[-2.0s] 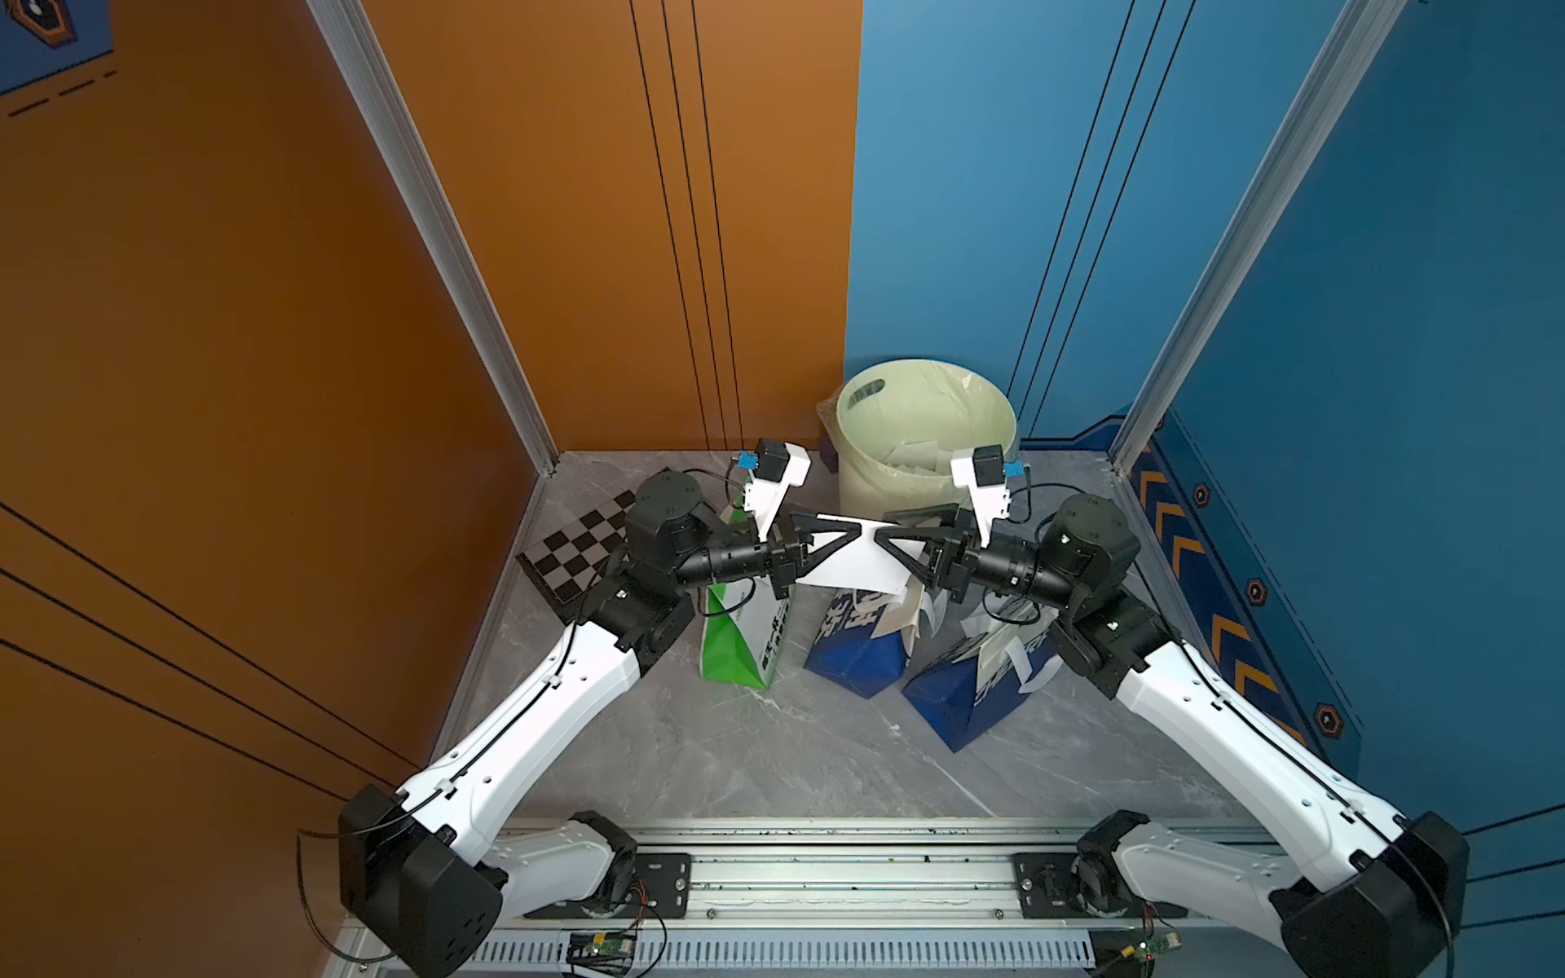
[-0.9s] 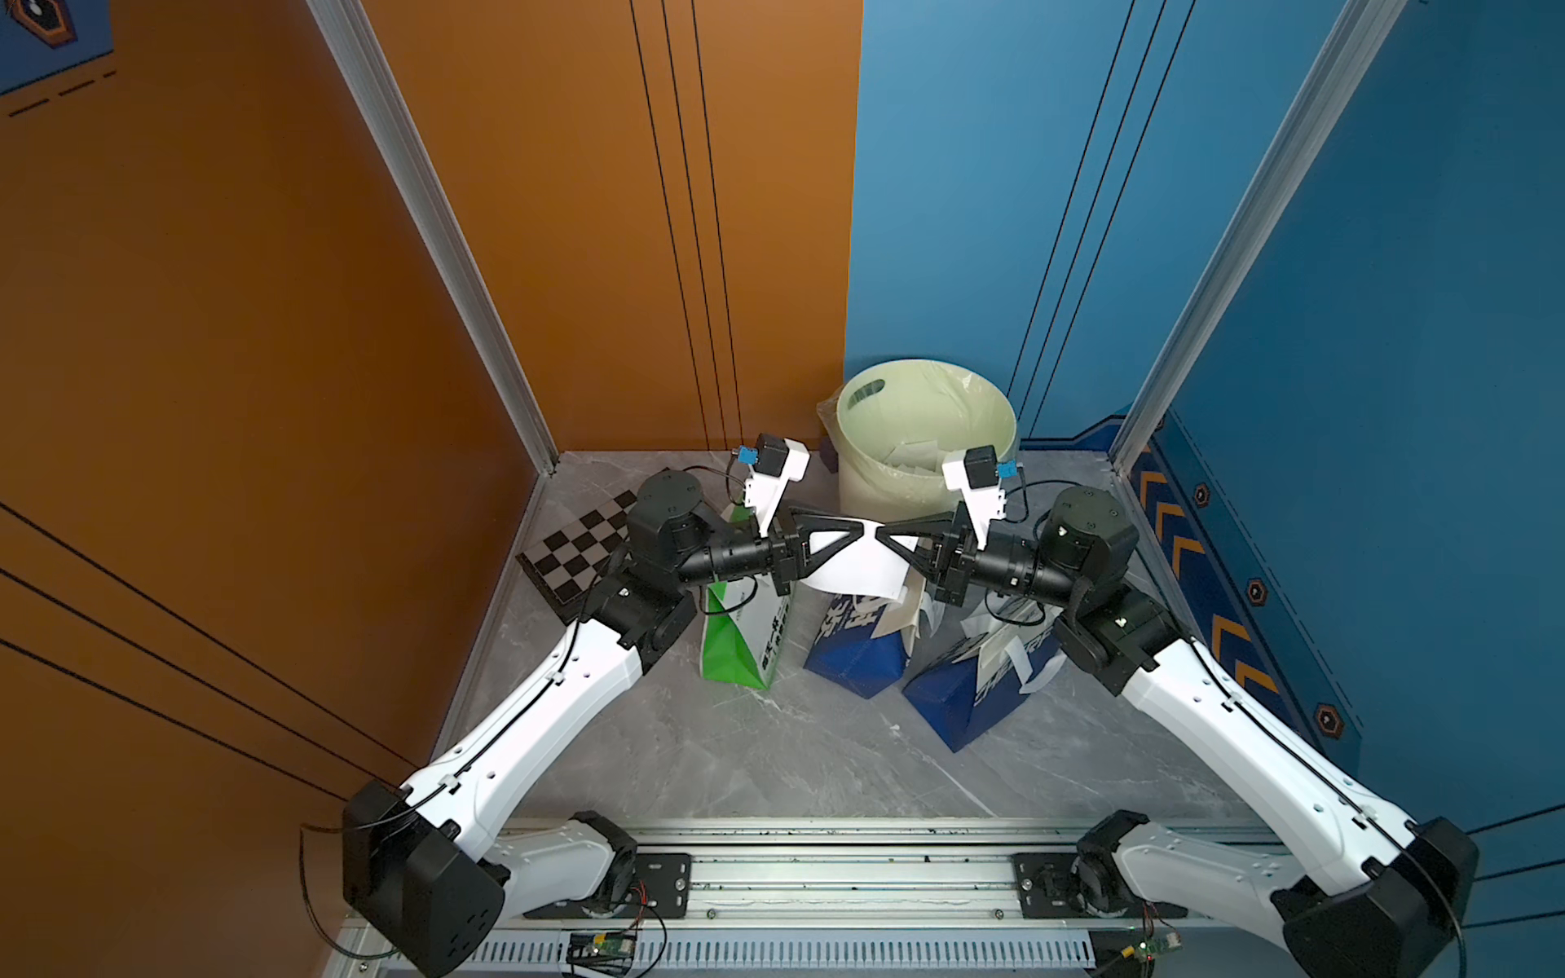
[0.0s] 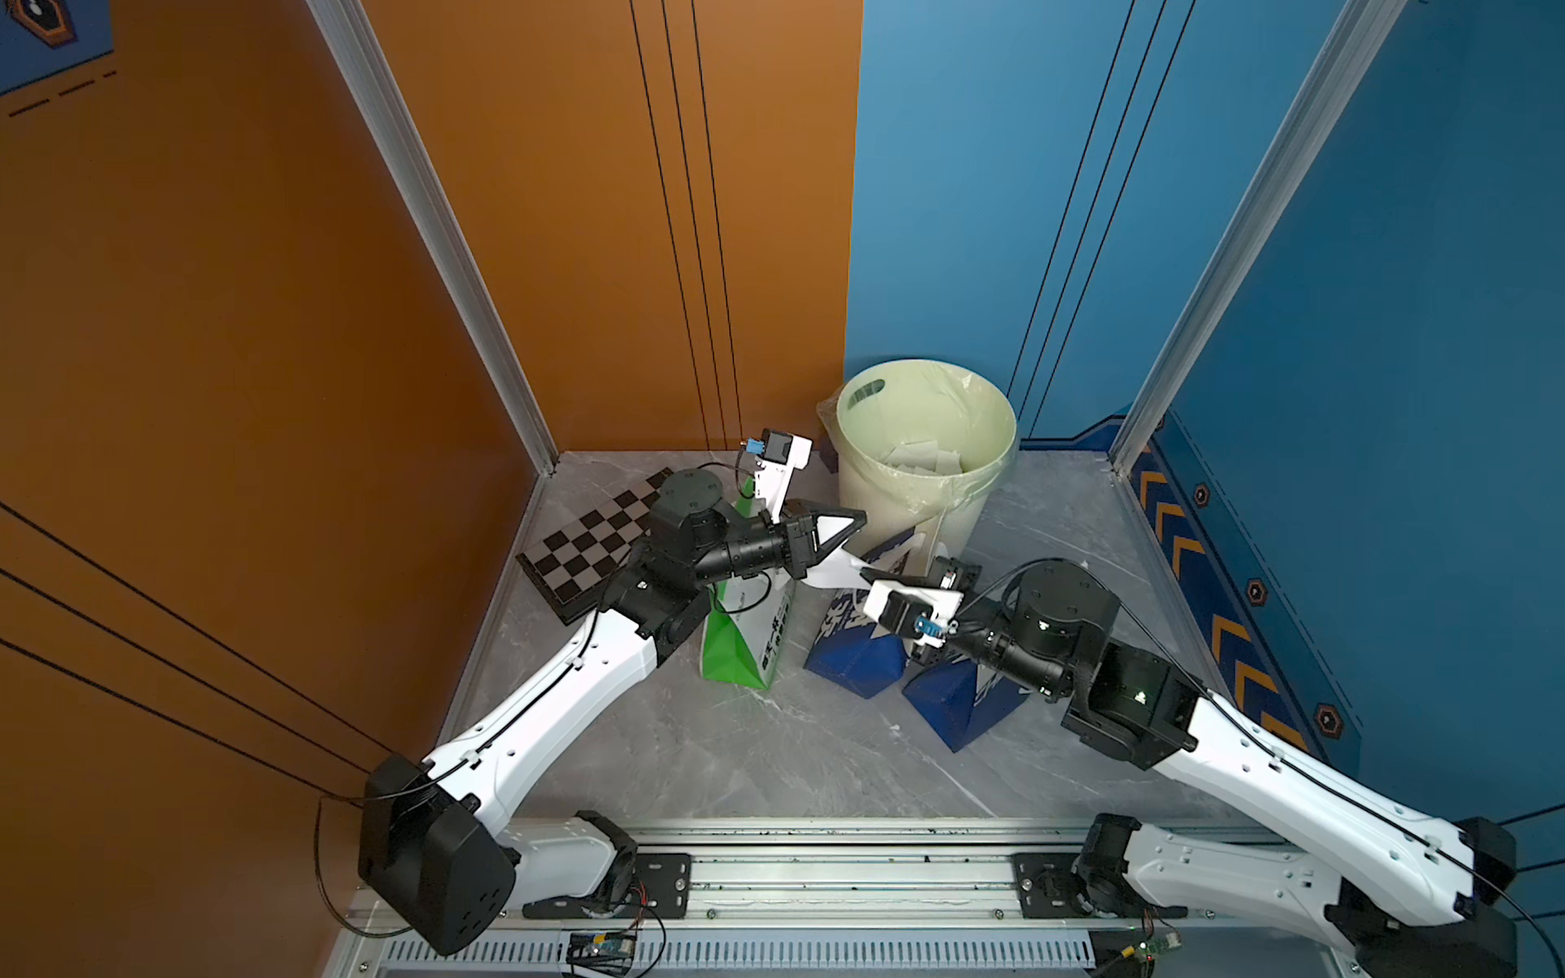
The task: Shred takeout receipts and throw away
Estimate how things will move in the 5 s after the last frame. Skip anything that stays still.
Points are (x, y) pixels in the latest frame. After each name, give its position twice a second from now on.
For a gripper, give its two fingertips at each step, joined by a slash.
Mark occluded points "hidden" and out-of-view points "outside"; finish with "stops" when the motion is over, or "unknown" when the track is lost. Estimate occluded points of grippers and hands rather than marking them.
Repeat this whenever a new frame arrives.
white paper receipt: (846, 572) (873, 609) (925, 552) (962, 522) (972, 529) (957, 535) (927, 530) (912, 528) (896, 547) (883, 575) (877, 591)
robot's left gripper: (863, 516)/(863, 516) (834, 492)/(834, 492) (852, 455)/(852, 455) (914, 367)/(915, 367) (904, 376)/(930, 390) (860, 383)/(889, 405) (878, 474)/(900, 503) (899, 505)/(901, 510) (889, 530)/(890, 530) (878, 568)/(878, 568) (880, 579)/(881, 579)
robot's right gripper: (865, 571)/(866, 569) (858, 615)/(859, 613) (940, 513)/(941, 512) (993, 506)/(995, 505) (999, 514)/(1001, 513) (979, 514)/(980, 513) (940, 512)/(941, 511) (934, 498)/(934, 497) (931, 535)/(951, 508) (898, 578)/(910, 552) (890, 573)/(890, 572)

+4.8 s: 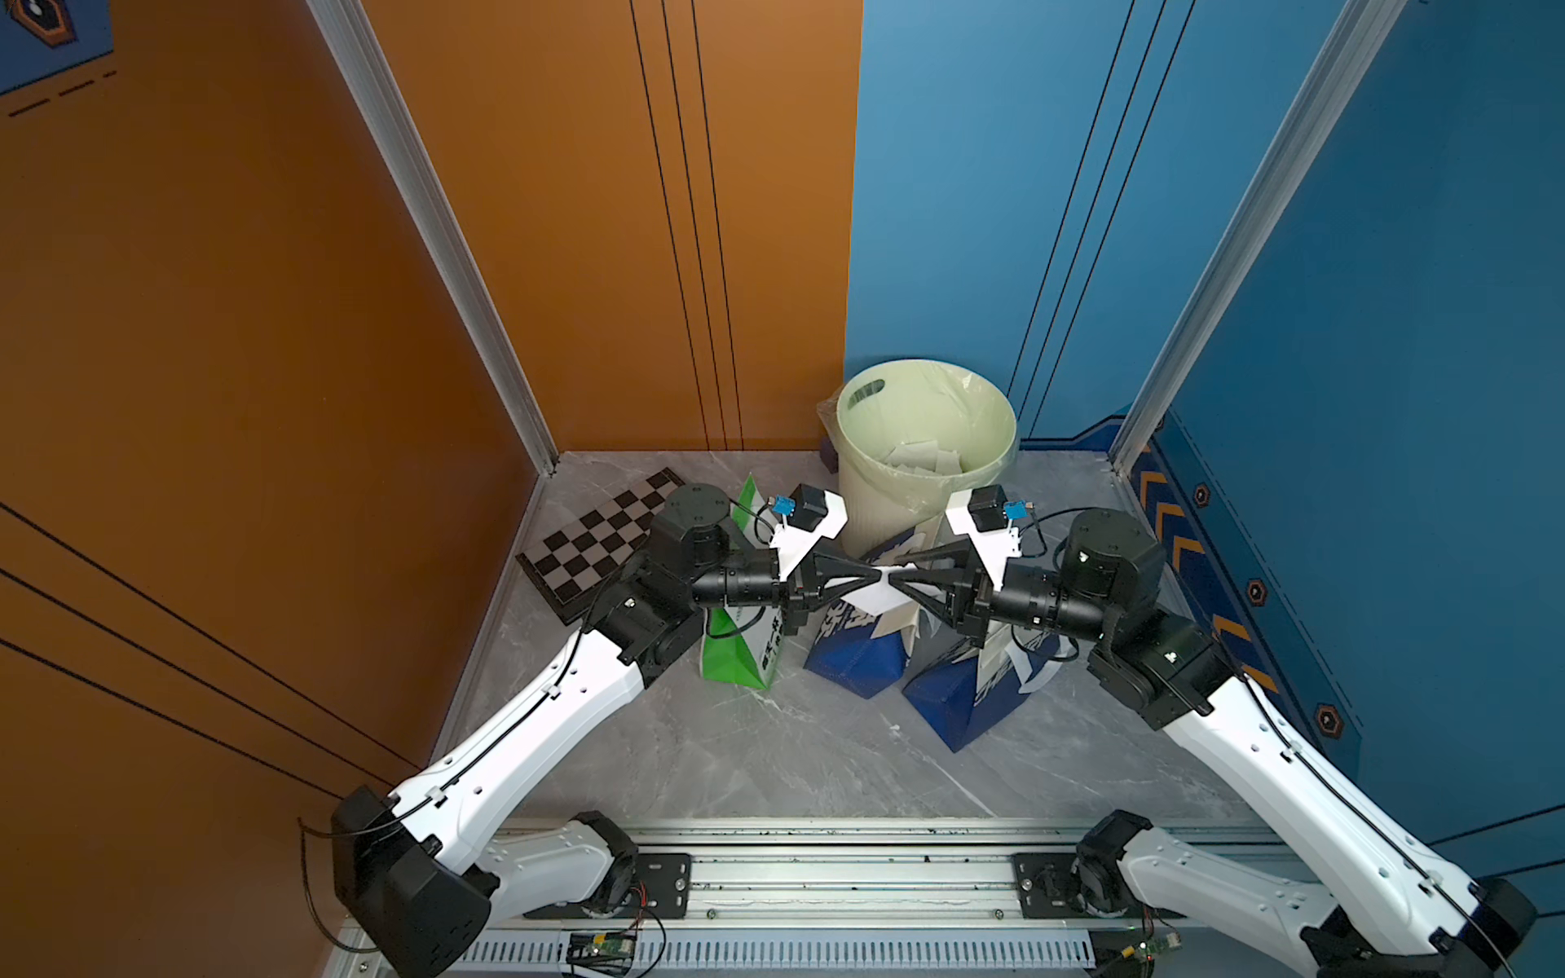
white paper receipt: (878, 589) (875, 594) (856, 575) (831, 540) (829, 529) (827, 518) (818, 507) (813, 486) (831, 468) (843, 462) (846, 460)
robot's left gripper: (879, 575)/(879, 576) (880, 573)/(880, 573) (864, 538)/(864, 539) (845, 515)/(845, 515) (834, 494)/(834, 494) (840, 488)/(840, 489) (822, 487)/(822, 487) (811, 458)/(811, 459) (835, 437)/(835, 437) (850, 434)/(850, 434) (852, 435)/(853, 435)
robot's right gripper: (890, 577)/(896, 563) (888, 572)/(888, 571) (860, 620)/(860, 618) (861, 658)/(861, 655) (952, 451)/(953, 451) (953, 376)/(961, 376) (923, 393)/(965, 390) (947, 441)/(988, 429) (913, 489)/(928, 479) (864, 484)/(874, 476) (864, 463)/(869, 461)

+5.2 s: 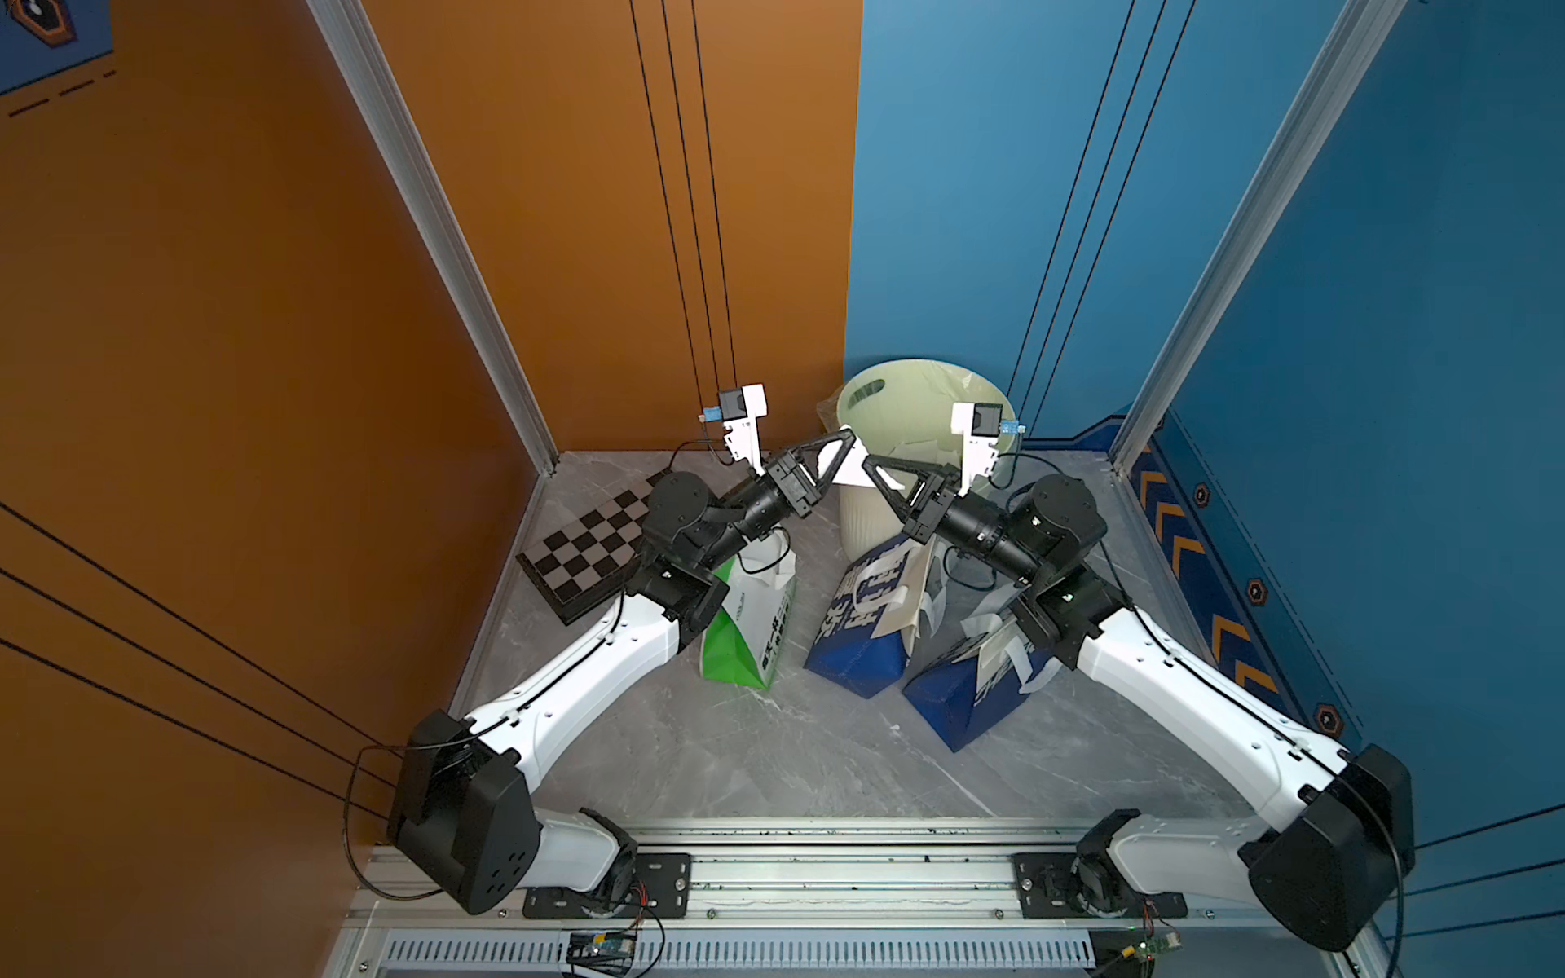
white paper receipt: (846, 462) (824, 465) hidden hidden hidden hidden hidden hidden (922, 457) stops
robot's left gripper: (853, 435)/(853, 435) (840, 445)/(841, 445) (898, 387)/(898, 387) (895, 411)/(925, 419) (893, 413)/(927, 422) (902, 381)/(928, 371) (907, 388)/(934, 374) (897, 383)/(924, 371) (728, 376)/(769, 373) (593, 547)/(640, 531) (607, 590)/(668, 580)
robot's right gripper: (866, 461)/(866, 461) (837, 541)/(838, 539) (938, 407)/(940, 407) (927, 410)/(943, 409) (972, 406)/(989, 404) (918, 432)/(951, 424) (899, 400)/(928, 395) (939, 369)/(967, 375) (1091, 429)/(1138, 442) (1111, 580)/(1164, 602) (1044, 592)/(1092, 603)

